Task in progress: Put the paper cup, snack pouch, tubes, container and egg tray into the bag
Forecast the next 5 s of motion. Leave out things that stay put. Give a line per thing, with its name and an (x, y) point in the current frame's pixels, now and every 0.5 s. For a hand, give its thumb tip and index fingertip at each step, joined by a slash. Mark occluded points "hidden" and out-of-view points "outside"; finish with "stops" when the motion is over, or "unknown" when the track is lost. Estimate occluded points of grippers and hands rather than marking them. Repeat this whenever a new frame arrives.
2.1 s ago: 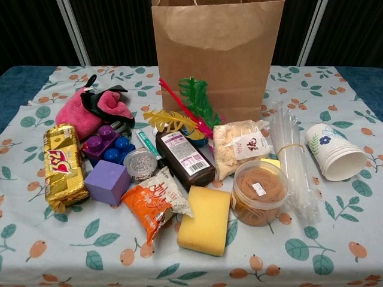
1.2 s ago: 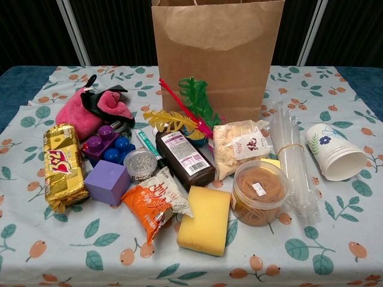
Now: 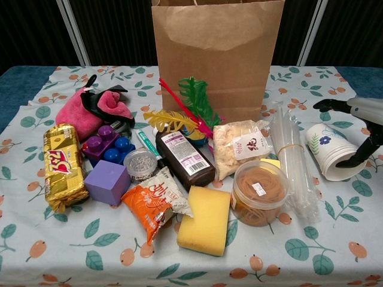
stack of floral paper cups: (335, 152) (333, 151) (342, 101) hidden hidden (235, 1) (222, 1) hidden hidden hidden hidden
silver and black robot hand: (336, 166)/(314, 107) (330, 167)/(308, 109) (337, 121)/(335, 49) outside outside outside outside outside outside (313, 118)/(290, 72) (256, 151)/(234, 108)

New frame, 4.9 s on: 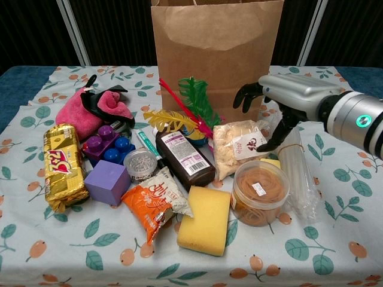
clear snack pouch with white label: (240, 146) (241, 146) (247, 142) (256, 58) hidden hidden hidden hidden hidden hidden hidden
colourful feather shuttlecock: (191, 117) (194, 115) (208, 107) (220, 106) stops
silver and black robot hand: (257, 149)/(235, 106) (251, 155)/(232, 115) (251, 148)/(243, 119) (260, 70)/(258, 27) outside outside outside outside outside (360, 109)/(342, 53) (321, 141)/(281, 121)

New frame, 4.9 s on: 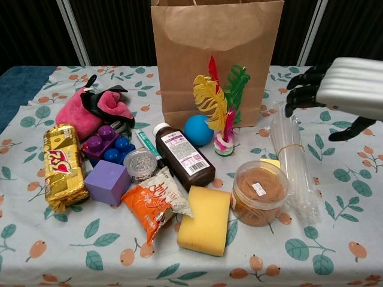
bundle of clear plastic tubes: (294, 164) (290, 165) (293, 164) (293, 164) (296, 162) (321, 67) hidden hidden (235, 2) (221, 2) (200, 2)
silver and black robot hand: (330, 138)/(288, 115) (295, 149)/(260, 136) (321, 149)/(275, 129) (312, 165)/(266, 150) (314, 163)/(281, 153) (335, 55)/(311, 59) outside outside outside outside outside

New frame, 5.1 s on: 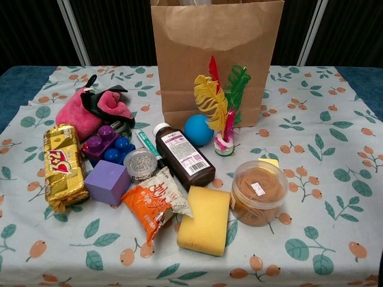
bundle of clear plastic tubes: (196, 2) (174, 3) (174, 3) (174, 3) (174, 3) (174, 3) (174, 3) (174, 3) (174, 3) (178, 3) (198, 2)
round container of rubber bands: (259, 193) (259, 193) (259, 193) (257, 192) (250, 154) (242, 85) hidden hidden hidden hidden hidden
silver and black robot hand: outside (338, 152)/(306, 86) (312, 200)/(279, 141) (272, 210)/(244, 156) (261, 176)/(230, 125) (253, 110)/(224, 48) outside outside outside outside outside

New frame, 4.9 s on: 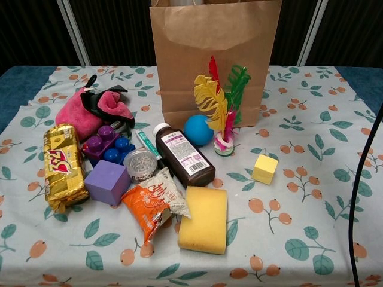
bundle of clear plastic tubes: (186, 2) (248, 1) (257, 1) stops
purple and blue egg-tray-like blocks: (108, 148) (108, 148) (108, 148) (108, 148) (108, 148) (108, 148) (107, 147) (106, 146) (102, 141) (83, 117) hidden
silver and black robot hand: outside outside (300, 127)/(265, 72) (198, 152)/(159, 99) (151, 138)/(116, 99) (135, 151)/(100, 119) (124, 158)/(89, 128) (121, 159)/(88, 132) (116, 148)/(85, 124) (98, 123)/(65, 93) outside

